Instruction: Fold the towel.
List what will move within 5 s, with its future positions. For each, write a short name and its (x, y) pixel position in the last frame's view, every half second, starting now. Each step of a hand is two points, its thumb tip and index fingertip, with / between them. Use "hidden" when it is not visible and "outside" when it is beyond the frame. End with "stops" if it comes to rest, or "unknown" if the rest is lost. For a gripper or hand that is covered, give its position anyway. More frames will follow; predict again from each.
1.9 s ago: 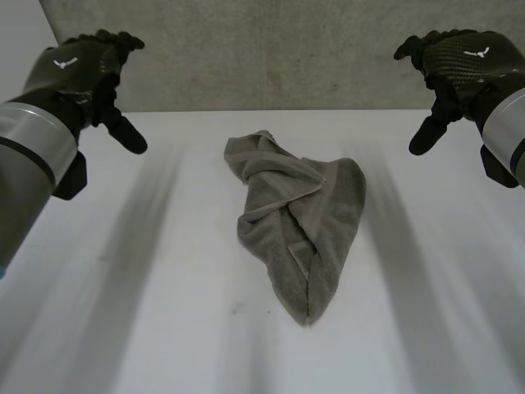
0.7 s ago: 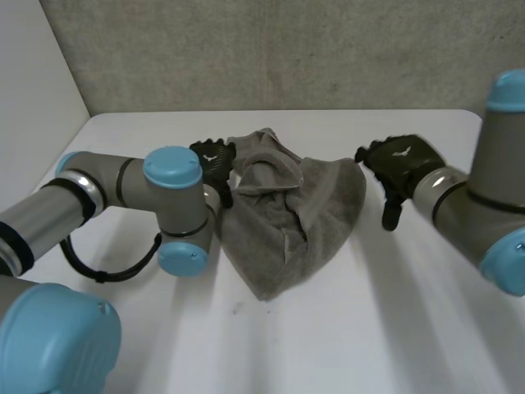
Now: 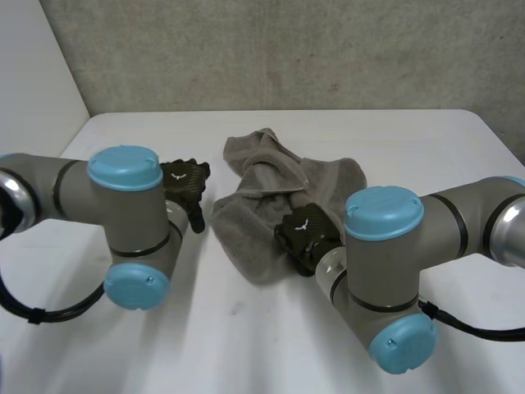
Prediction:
gray towel: (285, 207) (288, 182) (327, 179) (308, 222) (262, 257) (258, 268) (261, 276) (254, 249) (242, 195) (252, 222) (261, 242)
left robot hand: (199, 229)/(206, 168) (200, 245)/(217, 179) (256, 249)/(272, 202) (197, 211)/(207, 187) (172, 286)/(187, 257) (168, 307)/(184, 276) (165, 317)/(181, 286) (167, 267)/(178, 235) (177, 230)/(185, 200) (220, 284)/(231, 219) (184, 298)/(205, 225)
right robot hand: (301, 269)/(279, 239) (342, 192)/(320, 156) (374, 155)/(352, 117) (380, 210)/(354, 171) (363, 301)/(324, 247) (339, 312)/(308, 271) (313, 310)/(294, 288) (319, 258)/(302, 236) (358, 189)/(343, 164) (398, 202)/(383, 173) (416, 222)/(401, 191)

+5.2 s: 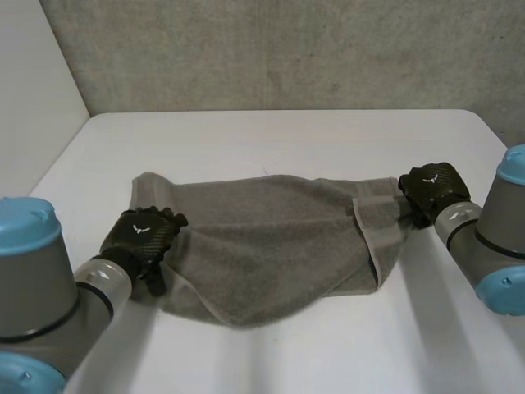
gray towel: (262, 242) (262, 243) (261, 243) (261, 243) (262, 240) (264, 237) (266, 232) (270, 225) (276, 226) (283, 202) (284, 157)
left robot hand: (158, 291)/(183, 221) (140, 292)/(165, 245) (141, 295)/(161, 257) (137, 292)/(156, 260) (127, 277)/(142, 248) (117, 261)/(129, 236) (104, 250)/(116, 226) (91, 241)/(103, 219) (80, 236)/(92, 215) (88, 185)/(99, 164) (114, 136)/(124, 115)
right robot hand: (418, 223)/(404, 192) (416, 229)/(401, 196) (416, 230)/(400, 197) (415, 233)/(397, 200) (409, 250)/(378, 212) (403, 267)/(360, 225) (411, 263)/(367, 223) (426, 245)/(390, 211) (439, 242)/(411, 215) (451, 183)/(432, 160) (448, 125)/(431, 100)

